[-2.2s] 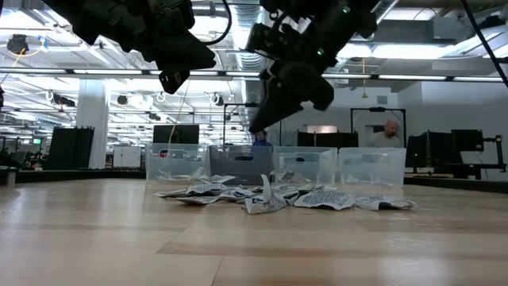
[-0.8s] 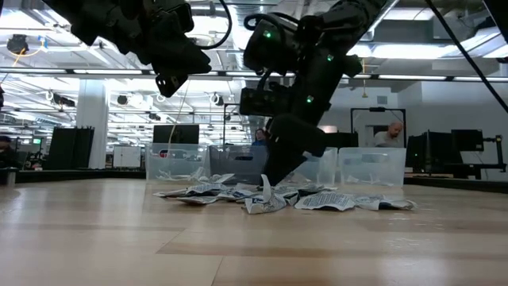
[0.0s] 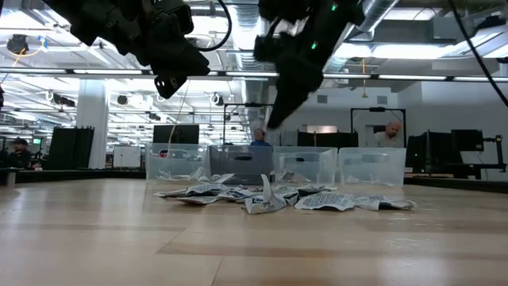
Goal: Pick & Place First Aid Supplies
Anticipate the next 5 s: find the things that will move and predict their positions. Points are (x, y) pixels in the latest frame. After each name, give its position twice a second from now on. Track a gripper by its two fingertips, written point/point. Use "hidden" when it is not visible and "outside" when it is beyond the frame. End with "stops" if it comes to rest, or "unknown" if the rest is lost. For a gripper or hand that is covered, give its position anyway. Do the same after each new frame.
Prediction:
small white wipe packet: (274, 131) (324, 99) (346, 114) (354, 163) (357, 180) stops
robot's left gripper: (207, 69)/(206, 63) (211, 79)/(211, 74) (214, 93)/(215, 90) (213, 98)/(214, 94) (213, 97)/(214, 94) (208, 93)/(208, 89) (196, 81)/(194, 75) (192, 75)/(190, 68) (196, 78)/(195, 72) stops
robot's right gripper: (271, 127)/(271, 127) (323, 97)/(323, 97) (349, 115)/(349, 115) (354, 118)/(356, 117) (348, 117)/(353, 114) (310, 101)/(311, 102) (299, 103)/(302, 105) (304, 130)/(309, 130) (311, 185)/(315, 182) (314, 208)/(316, 206) (311, 175)/(311, 175)

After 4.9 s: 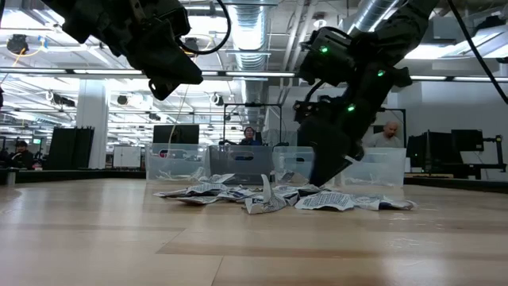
wrapped adhesive bandage: (317, 189) (283, 101) (271, 51) (257, 23) (246, 4) (244, 2) (247, 2) (237, 26) (219, 67) (202, 103) (185, 129)
robot's left gripper: (200, 79)/(198, 73) (205, 72)/(203, 66) (226, 26)/(221, 18) (239, 24)/(233, 15) (247, 15)/(238, 2) outside outside (247, 3)/(247, 2) (245, 53)/(245, 52) (214, 89)/(215, 89) (200, 105)/(200, 105)
robot's right gripper: (313, 192)/(313, 192) (283, 77)/(283, 77) (277, 21)/(277, 21) outside outside outside outside outside (282, 57)/(286, 70) (287, 71)/(291, 81) (290, 76)/(294, 85)

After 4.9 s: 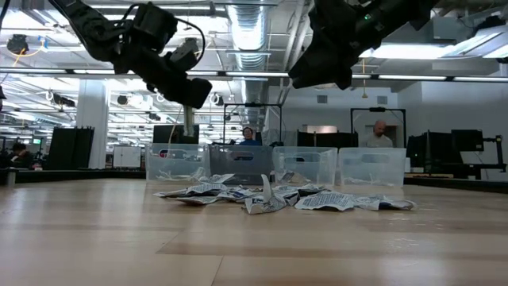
wrapped adhesive bandage: (189, 118) (171, 174) stops
white packet with red print: (216, 180) (216, 180) (216, 180) (216, 180) (216, 181) (216, 183) (214, 183) (213, 184) (213, 181) (222, 153) (228, 91)
white packet with dark text: (206, 189) (206, 189) (206, 189) (206, 189) (206, 189) (208, 189) (209, 189) (209, 189) (209, 189) (210, 177) (218, 184)
robot's left gripper: (200, 105)/(201, 105) (199, 104)/(203, 105) (224, 68)/(222, 64) (213, 106)/(210, 102) (220, 150)/(208, 150) (213, 182)/(202, 186) (214, 163)/(213, 163) (210, 169)/(201, 173) (197, 181)/(190, 184) (199, 171)/(199, 171) (220, 85)/(220, 85)
robot's right gripper: (290, 76)/(294, 85) (290, 76)/(294, 86) (290, 74)/(293, 84) (293, 62)/(296, 75) (300, 52)/(301, 65) (301, 53)/(302, 65) (301, 53)/(302, 65) (300, 52)/(302, 65) (300, 52)/(301, 64) (300, 51)/(301, 64) (284, 29)/(284, 40)

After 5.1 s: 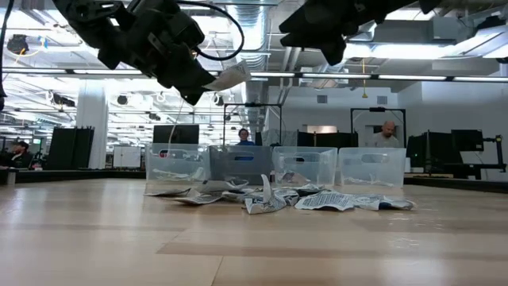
white packet with red print: (229, 77) (229, 77) (231, 62) (232, 33) hidden hidden hidden hidden (275, 17) (302, 49) (334, 89)
robot's left gripper: (219, 85)/(219, 85) (219, 85)/(219, 84) (219, 85)/(219, 85) (216, 30)/(216, 30) outside outside outside outside (254, 13)/outside (232, 31)/(229, 21) (212, 82)/(212, 74)
robot's right gripper: (281, 29)/(282, 40) (282, 28)/(282, 39) (283, 27)/(283, 39) (279, 15)/(279, 33) outside/(271, 15) outside outside outside (265, 10)/(265, 10) (288, 82)/(289, 82) (335, 103)/(335, 103)

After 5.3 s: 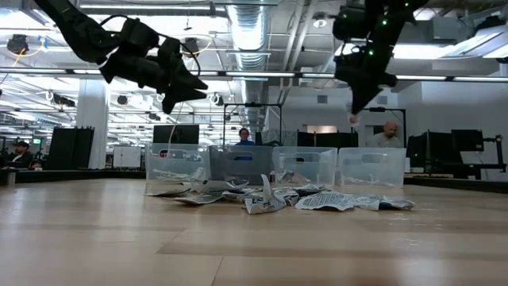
white packet with red print: (354, 113) (373, 167) (376, 180) stops
flat white sachet: (370, 199) (370, 199) (370, 199) (370, 199) (370, 199) (370, 199) (372, 199) (339, 110) hidden hidden hidden
robot's left gripper: (206, 96)/(207, 89) (215, 86)/(214, 78) (189, 55)/(186, 45) (194, 54)/(191, 42) (209, 76)/(204, 63) (207, 78)/(203, 63) (208, 79)/(204, 64) (219, 66)/(215, 53) (240, 30)/(237, 22) outside outside
robot's right gripper: (354, 114)/(354, 114) (356, 116)/(360, 115) (321, 88)/(324, 91) (344, 119)/(344, 122) (385, 171)/(373, 168) (390, 204)/(374, 197) (406, 224)/(404, 224) (352, 119)/(352, 119) (302, 13)/(302, 13) outside outside

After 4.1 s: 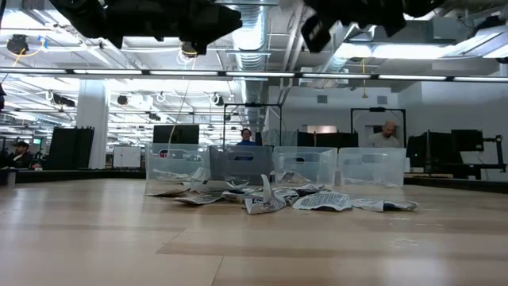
flat white sachet: hidden hidden hidden hidden hidden hidden hidden (296, 100) (298, 135) (301, 171) (302, 178)
robot's left gripper: (241, 24)/(239, 16) outside outside outside outside outside outside (217, 28)/(215, 19) (209, 61)/(208, 52) (198, 87)/(196, 81) (168, 137)/(161, 138)
robot's right gripper: outside outside outside outside outside outside (282, 12)/(282, 12) (300, 115)/(300, 115) (299, 135)/(303, 135) (291, 123)/(295, 123) (286, 119)/(287, 119)

